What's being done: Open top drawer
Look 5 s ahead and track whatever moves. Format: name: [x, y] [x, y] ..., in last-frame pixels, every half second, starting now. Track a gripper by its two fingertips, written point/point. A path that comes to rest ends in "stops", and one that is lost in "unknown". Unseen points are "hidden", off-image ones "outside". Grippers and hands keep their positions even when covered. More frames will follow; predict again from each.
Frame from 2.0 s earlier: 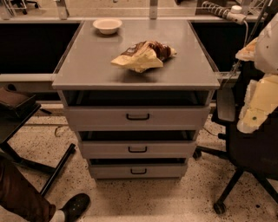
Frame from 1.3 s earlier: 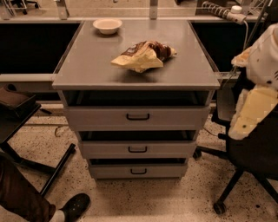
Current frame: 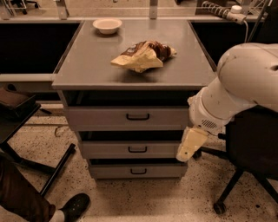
robot gripper: [181, 159]/[189, 101] [174, 160]/[182, 104] [161, 162]/[169, 111] [153, 158]/[166, 110] [150, 153]/[165, 106] [150, 150]/[168, 104] [153, 142]/[175, 98] [152, 133]/[174, 93] [151, 128]/[170, 94] [151, 132]/[169, 96] [151, 135]/[168, 99]

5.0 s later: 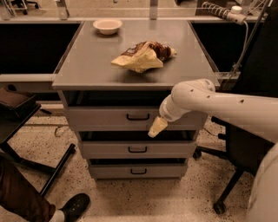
grey top drawer: [137, 108] [137, 109] [137, 111] [137, 112] [137, 114] [137, 117] [137, 120] [137, 120] [137, 123] [137, 126] [137, 126]
robot gripper: [151, 135]/[168, 99] [152, 136]/[169, 100] [154, 141]/[170, 103] [154, 144]/[170, 106] [155, 148]/[169, 110] [157, 154]/[169, 115] [160, 159]/[172, 120] [160, 159]/[171, 120] [162, 163]/[172, 124] [169, 170]/[176, 130] [180, 183]/[185, 138]

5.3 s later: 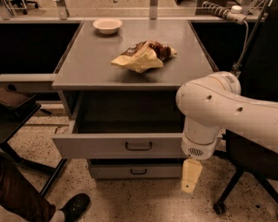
grey top drawer: [137, 127] [137, 127] [137, 127] [137, 128] [137, 130] [138, 136] [138, 138] [138, 142] [138, 145] [138, 148] [138, 151]
robot gripper: [187, 191]/[191, 143] [174, 181]/[178, 136] [157, 169]/[160, 130] [157, 181]/[159, 139] [158, 185]/[159, 143] [162, 195]/[163, 151] [163, 198]/[165, 154] [167, 209]/[168, 163] [171, 219]/[171, 171] [174, 220]/[174, 177] [177, 220]/[177, 183]

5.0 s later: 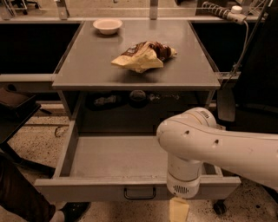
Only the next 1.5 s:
grey top drawer: [138, 151] [138, 156] [138, 163] [139, 167]
robot gripper: [177, 220]/[177, 183] [183, 220]/[182, 192] [193, 220]/[191, 205] [202, 220]/[199, 215]

